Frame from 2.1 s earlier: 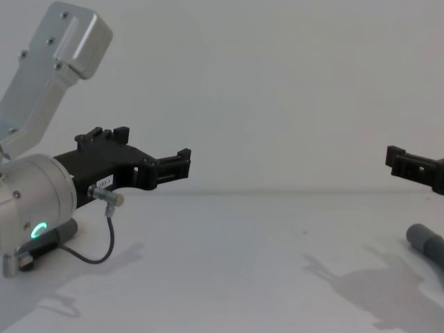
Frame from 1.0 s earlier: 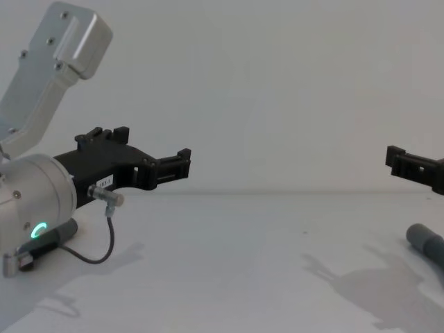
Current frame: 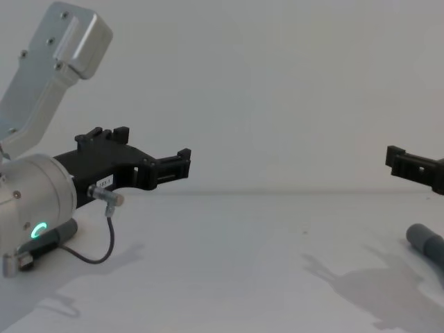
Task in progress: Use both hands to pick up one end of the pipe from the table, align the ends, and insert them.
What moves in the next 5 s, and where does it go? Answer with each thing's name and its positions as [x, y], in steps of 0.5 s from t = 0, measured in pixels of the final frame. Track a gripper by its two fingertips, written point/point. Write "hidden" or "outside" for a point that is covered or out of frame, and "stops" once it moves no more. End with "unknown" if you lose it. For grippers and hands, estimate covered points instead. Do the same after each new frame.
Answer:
robot's left gripper: [128, 132]/[186, 155] [128, 132]/[186, 155] [128, 132]/[186, 155] [128, 132]/[186, 155] [131, 125]/[188, 147] [131, 114]/[184, 136] [102, 121]/[155, 143] [73, 132]/[128, 151] [41, 155]/[98, 169] [22, 178]/[80, 190] [21, 189]/[78, 201]

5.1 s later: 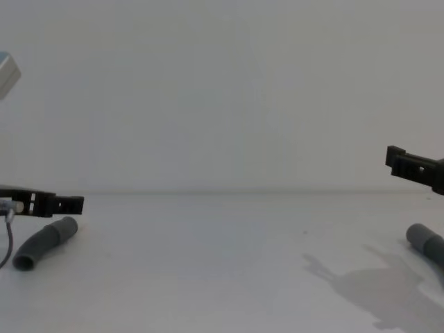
robot's left gripper: [22, 192]/[79, 203] [22, 206]/[77, 218] [15, 218]/[70, 232] [14, 232]/[69, 243] [15, 239]/[70, 248] [24, 242]/[66, 249] [27, 244]/[63, 249] [29, 245]/[60, 249] [31, 246]/[57, 249] [34, 246]/[53, 249] [34, 246]/[52, 249]

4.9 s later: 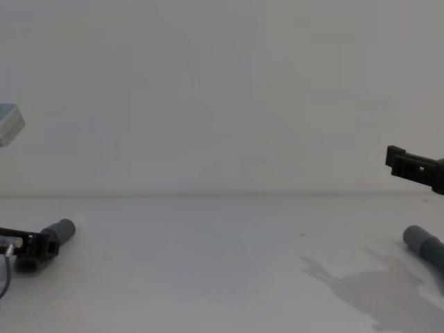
gray corrugated hose with white connector: [46, 243] [45, 232] [74, 199] [104, 165] [133, 166] [155, 177] [165, 177] [168, 171] [170, 167] [171, 166] [180, 168]
robot's left gripper: [35, 246]/[52, 249] [35, 234]/[52, 236] [62, 188]/[78, 190] [94, 161]/[108, 164] [128, 167]/[140, 172] [150, 180]/[161, 186] [161, 180]/[171, 187] [162, 171]/[173, 178] [163, 168]/[174, 175] [163, 167]/[174, 175] [172, 167]/[182, 175]
robot's right gripper: [390, 152]/outside [390, 152]/outside [390, 152]/outside [390, 152]/outside [390, 152]/outside [412, 159]/outside outside outside outside [443, 212]/outside [442, 245]/outside

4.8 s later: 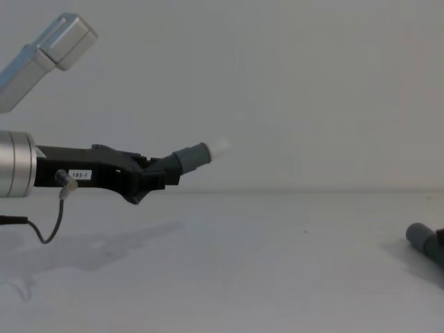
gray corrugated hose with white connector: [173, 166] [190, 169] [207, 174] [212, 182] [212, 183] stops
gray corrugated hose with socket: [440, 255] [441, 253] [443, 253] [443, 253] [443, 253] [443, 253] [443, 251] [443, 250] [442, 228] [441, 206] [441, 189]
robot's left gripper: [166, 167]/[177, 174] [185, 167]/[193, 178] [202, 171]/[206, 185] [207, 176]/[209, 192] [208, 178]/[210, 195] stops
robot's right gripper: [441, 236]/outside outside outside outside outside outside outside outside outside outside outside

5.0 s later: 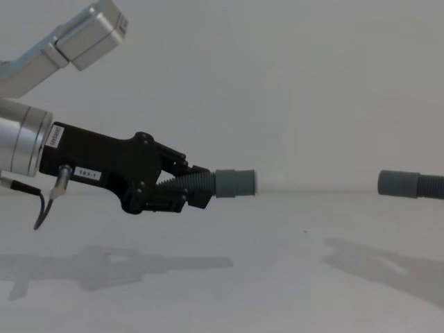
gray corrugated hose with socket: [441, 189] [434, 189] [411, 173] [394, 164] [380, 162] [372, 171] [366, 177] [363, 179] [365, 182] [366, 181] [363, 180]
robot's right gripper: outside outside [440, 181]/[443, 168] [420, 168]/[424, 155] [401, 169]/[405, 157] [392, 178]/[396, 165] [387, 187]/[390, 175] [384, 188]/[387, 176] [387, 192]/[390, 180] [389, 190]/[392, 178] [385, 186]/[388, 175]

